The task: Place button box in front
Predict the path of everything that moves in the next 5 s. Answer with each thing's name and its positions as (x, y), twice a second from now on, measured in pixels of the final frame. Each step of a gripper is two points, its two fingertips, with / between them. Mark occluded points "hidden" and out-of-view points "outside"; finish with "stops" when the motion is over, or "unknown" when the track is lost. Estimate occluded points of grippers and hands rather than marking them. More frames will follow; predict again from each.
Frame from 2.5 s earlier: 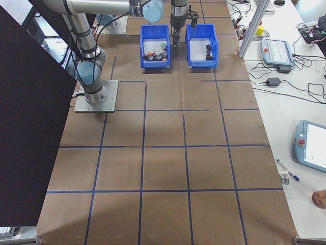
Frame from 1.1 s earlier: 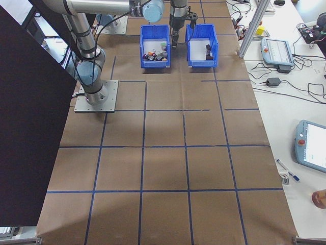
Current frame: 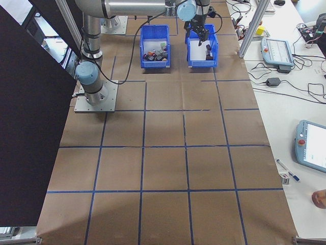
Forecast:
blue bin with colorful buttons: (155, 46) (155, 46) (155, 46) (155, 43) (156, 37) (157, 31) (161, 27) (165, 23) (170, 19) (184, 26) (197, 33)
blue bin with black cylinders: (202, 45) (202, 45) (202, 45) (202, 45) (202, 45) (202, 45) (211, 51) (221, 59) (231, 66) (218, 76) (206, 85)
left gripper: outside outside (139, 39)/(150, 39) (140, 36)/(149, 36) (141, 31)/(147, 31) (142, 25)/(146, 25) (146, 20)/(149, 20) (151, 16)/(154, 16) (155, 11)/(158, 11) (170, 17)/(173, 17) (183, 22)/(186, 22)
right gripper: (187, 41)/(200, 45) (188, 35)/(201, 38) (188, 30)/(201, 31) (188, 30)/(200, 30) (187, 34)/(197, 35) (186, 39)/(195, 40) (194, 45)/(200, 46) (203, 52)/(209, 52) (212, 59)/(216, 59) (200, 68)/(203, 68) (188, 76)/(191, 76)

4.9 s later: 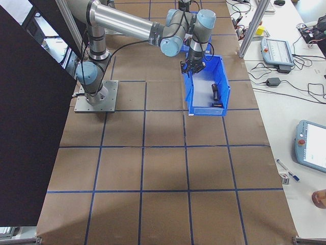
blue bin with colorful buttons: (197, 33) (202, 40) (204, 44) stops
blue bin with black cylinders: (206, 85) (201, 87) (194, 88) (186, 88) (177, 82) (168, 76) (162, 70) (160, 62) (157, 54) stops
left gripper: (182, 21)/(185, 21) (187, 27)/(190, 27) (188, 31)/(192, 31) (188, 33)/(193, 33) outside outside outside outside outside outside outside
right gripper: (188, 76)/(192, 76) (183, 77)/(186, 77) (176, 78)/(179, 78) (167, 80)/(170, 80) (159, 73)/(162, 73) (151, 67)/(154, 67) (146, 60)/(149, 60) (144, 53)/(147, 53) (142, 47)/(145, 47) stops

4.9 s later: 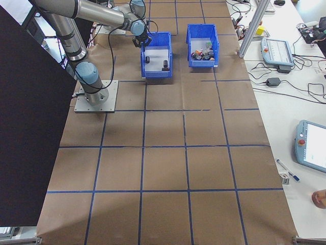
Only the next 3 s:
right gripper: (141, 48)/(144, 48) (138, 48)/(146, 48) (146, 46)/(155, 49) (155, 43)/(165, 50) (164, 41)/(174, 50) (174, 45)/(176, 51) (176, 44)/(176, 50)

